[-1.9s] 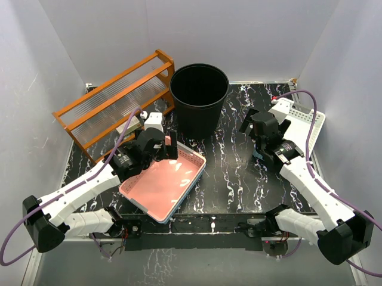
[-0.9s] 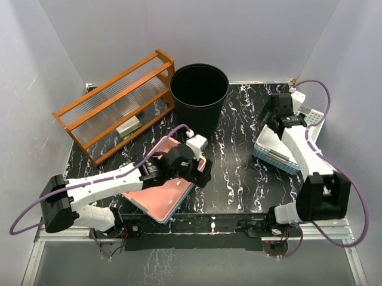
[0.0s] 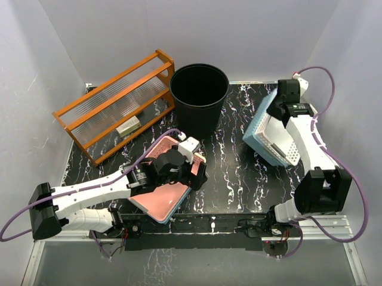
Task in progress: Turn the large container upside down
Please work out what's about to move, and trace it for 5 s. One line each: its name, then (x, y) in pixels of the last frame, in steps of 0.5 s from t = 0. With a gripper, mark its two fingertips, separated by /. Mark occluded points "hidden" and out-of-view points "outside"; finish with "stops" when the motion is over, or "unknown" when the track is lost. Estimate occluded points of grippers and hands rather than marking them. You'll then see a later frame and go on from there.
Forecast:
white perforated basket: (282, 131) (276, 100) (259, 107) (254, 135) (293, 141) (269, 136) (269, 112) (259, 141) (261, 142) (267, 133) (268, 122)
light blue perforated basket: (272, 129) (254, 124) (254, 124) (254, 124) (253, 123) (249, 117) (248, 111) (248, 111) (248, 111) (248, 108) (247, 101)
robot's left gripper: (188, 166)/(207, 178) (175, 158)/(196, 168) (170, 146)/(192, 155) (174, 146)/(196, 156) (177, 148)/(198, 159) (176, 149)/(197, 160) (174, 149)/(196, 160) (165, 150)/(188, 160) (167, 149)/(189, 159) (171, 149)/(193, 160) (170, 149)/(192, 160)
robot's right gripper: (272, 111)/(273, 112) (267, 91)/(269, 91) (256, 102)/(257, 103) (254, 125)/(254, 126) (282, 132)/(283, 133) (261, 115)/(262, 116) (267, 99)/(268, 100) (261, 126)/(261, 128) (265, 125)/(265, 126) (264, 113)/(264, 115) (265, 102)/(265, 104)

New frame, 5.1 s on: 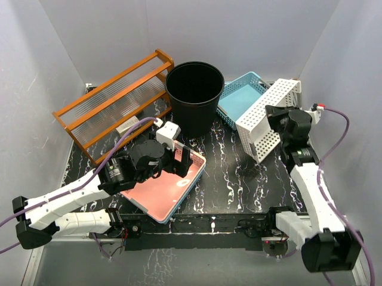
white perforated basket: (268, 120) (243, 143) (230, 155) (228, 157) (229, 157) (230, 157) (230, 157) (230, 157) (232, 155) (221, 154) (222, 157)
robot's left gripper: (171, 149)/(193, 160) (169, 158)/(190, 168) (167, 155)/(189, 164) (168, 153)/(189, 161) (171, 155)/(191, 163) (180, 158)/(199, 167) (201, 161)/(216, 168) (210, 161)/(224, 166) (209, 158)/(223, 162) (196, 150)/(210, 154) (193, 151)/(208, 155)
robot's right gripper: (267, 106)/(268, 108) (242, 135)/(242, 136) (233, 143)/(233, 144) (231, 147)/(231, 148) (234, 150)/(234, 152) (237, 147)/(241, 155) (245, 132)/(252, 137) (234, 145)/(239, 147) (234, 144)/(235, 145) (225, 142)/(226, 143) (234, 150)/(235, 151)

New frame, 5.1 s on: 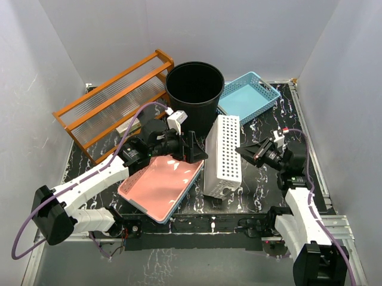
white perforated basket: (223, 157) (230, 153) (234, 163) (238, 164) (240, 164) (253, 168) (266, 169) (266, 169) (266, 169) (271, 169) (289, 173)
robot's left gripper: (193, 151)/(208, 156) (195, 152)/(210, 156) (199, 151)/(213, 156) (183, 148)/(200, 152) (158, 148)/(178, 150) (158, 150)/(178, 152) (160, 150)/(180, 153) (163, 151)/(183, 154) (169, 152)/(189, 156) stops
robot's right gripper: (236, 149)/(236, 150) (252, 148)/(252, 149) (263, 148)/(272, 156) (217, 144)/(231, 146) (200, 148)/(213, 149) (219, 148)/(235, 152) (216, 151)/(231, 154) (220, 163)/(237, 167) (220, 159)/(237, 164) (224, 158)/(243, 163) (246, 146)/(265, 156)

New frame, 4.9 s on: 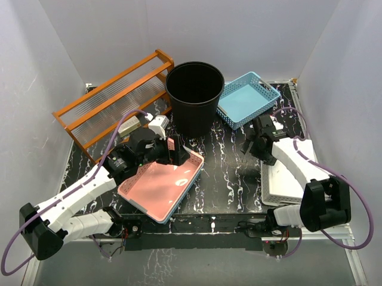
light blue perforated basket: (247, 100) (247, 100) (248, 102) (250, 104) (250, 104) (249, 103) (249, 102) (248, 100) (242, 87) (238, 96) (234, 96)
robot's left gripper: (171, 152)/(190, 155) (168, 156)/(187, 159) (167, 156)/(185, 161) (168, 155)/(186, 161) (164, 153)/(183, 158) (163, 155)/(182, 161) (162, 155)/(181, 161) (162, 155)/(181, 161) (156, 153)/(176, 159) stops
robot's right gripper: (246, 153)/(264, 162) (243, 115)/(258, 126) (251, 118)/(261, 127) (264, 115)/(275, 125) (232, 89)/(246, 97) (224, 98)/(237, 104) (228, 101)/(232, 103) (231, 94)/(232, 95) (233, 79)/(234, 80) (236, 89)/(237, 90) (234, 88)/(235, 89)

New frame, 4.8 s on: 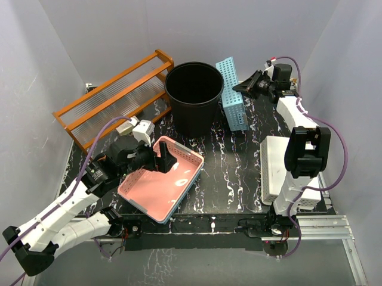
light blue perforated basket: (233, 95) (236, 97) (244, 98) (253, 99) (258, 100) (255, 106) (251, 110) stops
robot's left gripper: (157, 154)/(176, 159) (159, 154)/(179, 159) (164, 154)/(183, 160) (168, 152)/(186, 159) (170, 150)/(188, 158) (170, 150)/(188, 158) (171, 149)/(189, 157) (154, 143)/(176, 148) (157, 152)/(178, 157) (160, 155)/(180, 161) (162, 156)/(182, 163)
robot's right gripper: (234, 88)/(235, 89) (239, 91)/(240, 92) (251, 93)/(251, 94) (263, 94)/(264, 95) (273, 97)/(273, 99) (269, 113)/(271, 122) (261, 108)/(268, 119) (240, 90)/(259, 99) (202, 107)/(224, 108) (204, 83)/(226, 89) (215, 85)/(235, 91)

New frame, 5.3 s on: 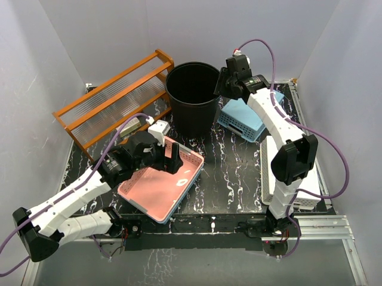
large black bin: (195, 98) (207, 108) (223, 114) (235, 119) (237, 126) (233, 134) (216, 133) (218, 128) stops
robot's left gripper: (162, 155)/(182, 163) (166, 151)/(186, 158) (162, 148)/(183, 154) (165, 149)/(186, 155) (167, 149)/(187, 155) (167, 148)/(188, 154) (167, 147)/(187, 153) (169, 139)/(190, 145) (176, 138)/(197, 144) (171, 124)/(193, 123) (169, 106)/(187, 102)
robot's right gripper: (217, 92)/(225, 94) (230, 100)/(232, 101) (252, 122)/(255, 123) (253, 139)/(267, 146) (251, 149)/(267, 157) (240, 159)/(255, 166) (229, 156)/(245, 163) (241, 156)/(260, 163) (228, 125)/(247, 132) (223, 129)/(232, 134) (223, 133)/(230, 138)

